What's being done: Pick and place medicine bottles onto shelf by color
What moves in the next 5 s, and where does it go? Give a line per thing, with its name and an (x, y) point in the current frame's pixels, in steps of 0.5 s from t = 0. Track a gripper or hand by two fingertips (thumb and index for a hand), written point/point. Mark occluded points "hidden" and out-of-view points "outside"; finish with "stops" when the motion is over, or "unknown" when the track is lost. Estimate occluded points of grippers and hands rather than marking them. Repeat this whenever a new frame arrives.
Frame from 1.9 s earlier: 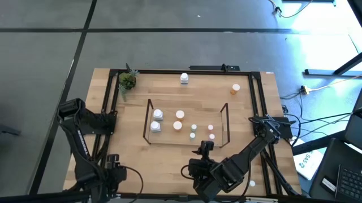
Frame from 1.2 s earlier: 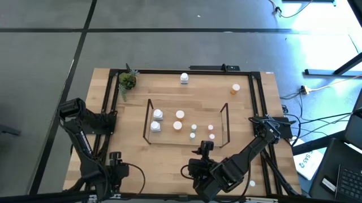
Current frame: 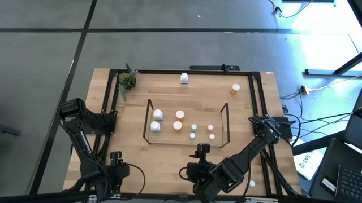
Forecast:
robot's left gripper: (125, 168)/(125, 176) (125, 168)/(125, 176) (126, 168)/(126, 176) (126, 168)/(126, 177) (126, 169)/(126, 176) (126, 169)/(126, 174) (131, 170)/(130, 174) (149, 165)/(148, 170) (168, 162)/(166, 167) stops
robot's right gripper: (189, 169)/(190, 156) (188, 169)/(190, 156) (188, 169)/(190, 156) (188, 169)/(190, 156) (189, 169)/(190, 156) (189, 169)/(190, 156) (190, 170)/(190, 157) (193, 172)/(194, 160) (196, 170)/(198, 156) stops

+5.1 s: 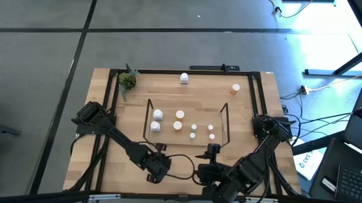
robot's left gripper: (166, 162)/(165, 166) (166, 162)/(165, 166) (166, 162)/(165, 166) (166, 160)/(164, 168) (166, 159)/(164, 167) (161, 158)/(159, 167) (148, 163)/(147, 172) (138, 164)/(137, 173) (136, 161)/(136, 171) stops
robot's right gripper: (194, 170)/(196, 157) (194, 170)/(195, 156) (192, 171)/(194, 158) (192, 172)/(193, 158) (191, 172)/(193, 158) (191, 173)/(192, 159) (190, 174)/(192, 159) (189, 174)/(191, 159) (196, 155)/(200, 144) (206, 149)/(212, 139) (203, 162)/(207, 154)

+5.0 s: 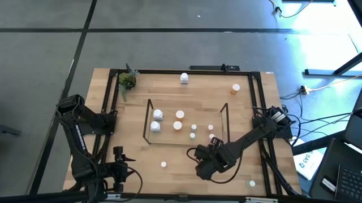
robot's right gripper: (203, 162)/(207, 154) (203, 159)/(205, 154) (210, 149)/(212, 145) (209, 146)/(211, 142) (208, 144)/(211, 140) (206, 151)/(209, 147) (199, 176)/(200, 170) (182, 196)/(181, 190) (176, 190)/(175, 181) (171, 176)/(169, 165) (168, 172)/(166, 162)

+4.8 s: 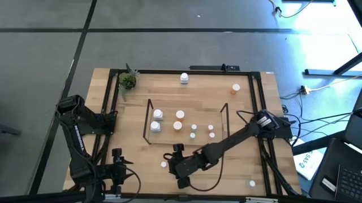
robot's left gripper: (134, 164)/(133, 174) (133, 165)/(133, 174) (133, 165)/(133, 174) (133, 165)/(133, 174) (133, 165)/(133, 174) (133, 165)/(133, 174) (133, 165)/(133, 174) (133, 165)/(133, 174) (136, 163)/(136, 172) (139, 160)/(139, 169) (141, 157)/(142, 167)
robot's right gripper: (169, 172)/(168, 162) (166, 168)/(165, 159) (167, 168)/(165, 160) (165, 169)/(164, 160) (163, 169)/(162, 161) (162, 167)/(162, 162) (163, 172)/(162, 167) (168, 163)/(169, 157) (186, 138)/(189, 133) (199, 118)/(202, 113) (205, 113)/(209, 110)

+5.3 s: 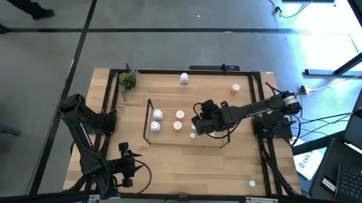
robot's right gripper: (203, 111)/(207, 108) (200, 111)/(203, 108) (201, 116)/(203, 112) (202, 116)/(203, 111) (201, 132)/(203, 128) (197, 146)/(199, 141) (196, 146)/(198, 142) (198, 141)/(201, 137) stops

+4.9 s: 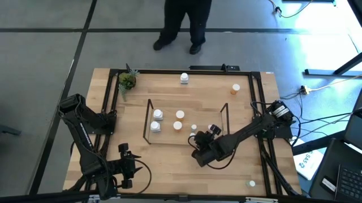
human hand: outside outside outside outside outside outside outside (277, 6)/(275, 7) (270, 12)/(273, 13) (259, 12)/(262, 14) (237, 7)/(240, 9)
robot's right gripper: (198, 140)/(201, 136) (198, 141)/(201, 136) (198, 141)/(201, 136) (197, 142)/(202, 135) (197, 140)/(201, 133) (201, 136)/(205, 129) (207, 127)/(213, 121) (207, 129)/(214, 123) (210, 131)/(217, 125) (209, 131)/(215, 125) (208, 129)/(213, 123)

